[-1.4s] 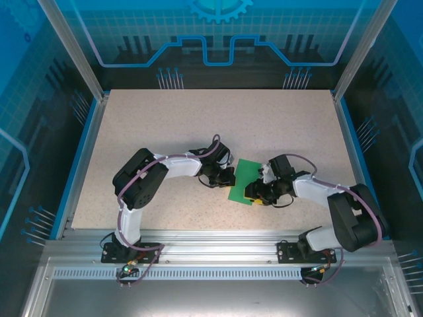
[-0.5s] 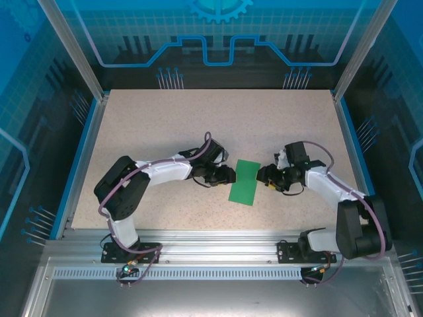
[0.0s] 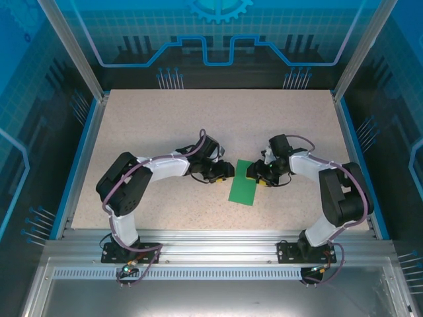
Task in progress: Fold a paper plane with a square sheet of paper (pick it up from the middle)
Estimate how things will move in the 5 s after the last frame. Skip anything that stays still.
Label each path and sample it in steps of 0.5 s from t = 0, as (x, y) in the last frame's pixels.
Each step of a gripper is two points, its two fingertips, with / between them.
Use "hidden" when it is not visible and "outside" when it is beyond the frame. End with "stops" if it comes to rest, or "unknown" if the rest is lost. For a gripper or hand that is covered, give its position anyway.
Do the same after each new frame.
green folded paper: (245, 182) (245, 182) (245, 182) (245, 182) (246, 182) (246, 182) (246, 181) (246, 181) (246, 181) (246, 181) (238, 173)
robot's left gripper: (225, 179)/(233, 176) (227, 179)/(236, 176) (228, 182)/(238, 179) (229, 183)/(238, 180) (229, 185)/(239, 182) (231, 186)/(240, 183) (233, 188)/(241, 186) (234, 187)/(242, 185) (234, 181)/(242, 179) (240, 178)/(242, 177) (233, 176)/(233, 176)

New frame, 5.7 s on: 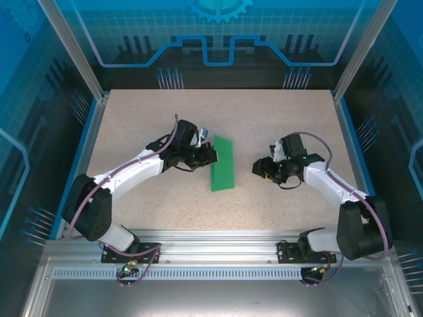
green folded paper: (222, 164) (217, 177) stops
robot's left gripper: (217, 160)/(217, 160) (217, 172)/(217, 172) (218, 174)/(218, 173) (218, 174)/(218, 174) (218, 173)/(219, 173) (218, 173)/(219, 173) (219, 173)/(219, 173) (219, 173)/(219, 173) (214, 174)/(220, 171) (205, 172)/(216, 168) (204, 178)/(211, 176)
robot's right gripper: (253, 172)/(262, 176) (249, 167)/(266, 174) (253, 166)/(269, 171) (223, 191)/(236, 184) (212, 195)/(224, 186) (218, 192)/(225, 186) (219, 193)/(226, 188) (221, 192)/(224, 190) (221, 190)/(221, 190) (224, 186)/(224, 186) (224, 183)/(224, 182)

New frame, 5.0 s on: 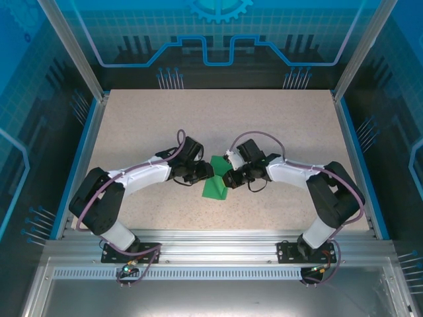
robot's left gripper: (204, 178)/(211, 176) (207, 180)/(213, 178) (208, 182)/(214, 181) (208, 184)/(214, 182) (209, 185)/(213, 183) (210, 190)/(212, 189) (211, 190)/(212, 190) (210, 190)/(212, 190) (210, 190)/(213, 190) (212, 180)/(217, 178) (216, 173)/(221, 170)

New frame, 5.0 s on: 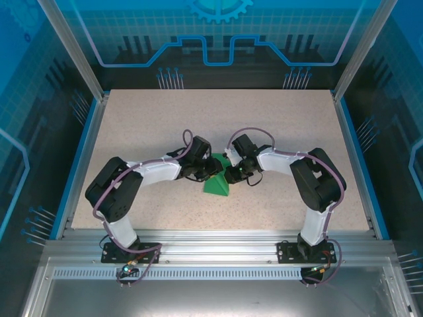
robot's right gripper: (227, 180)/(229, 180) (227, 180)/(229, 180) (226, 180)/(228, 180) (224, 177)/(227, 176) (218, 189)/(220, 188) (221, 192)/(223, 191) (224, 196)/(227, 196) (229, 202)/(232, 202) (229, 187)/(232, 187) (222, 193)/(225, 193) (223, 193)/(225, 193)

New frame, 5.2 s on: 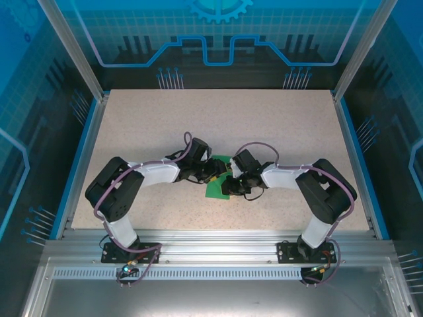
robot's left gripper: (219, 176)/(226, 172) (219, 179)/(226, 175) (212, 172)/(219, 168) (207, 162)/(214, 158) (219, 174)/(225, 171) (217, 179)/(222, 175) stops
robot's right gripper: (223, 193)/(225, 193) (223, 193)/(226, 193) (224, 193)/(226, 193) (224, 192)/(226, 193) (223, 192)/(226, 193) (223, 192)/(226, 193) (217, 187)/(219, 187) (222, 194)/(225, 194) (229, 200)/(232, 200) (222, 192)/(224, 192) (223, 193)/(225, 194)

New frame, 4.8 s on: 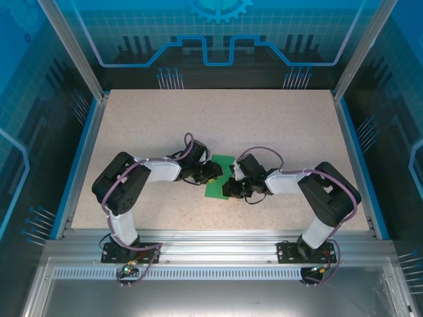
robot's left gripper: (216, 178)/(221, 175) (220, 177)/(225, 174) (221, 186)/(227, 182) (220, 185)/(227, 181) (218, 183)/(225, 179) (216, 178)/(223, 174) (210, 174)/(217, 170) (210, 167)/(217, 163) (217, 180)/(223, 177) stops
robot's right gripper: (223, 194)/(225, 194) (223, 193)/(225, 194) (223, 193)/(225, 194) (223, 194)/(225, 194) (223, 194)/(225, 194) (223, 194)/(225, 194) (223, 194)/(225, 194) (223, 194)/(225, 194) (223, 194)/(225, 194) (225, 196)/(227, 197) (240, 195)/(244, 196)

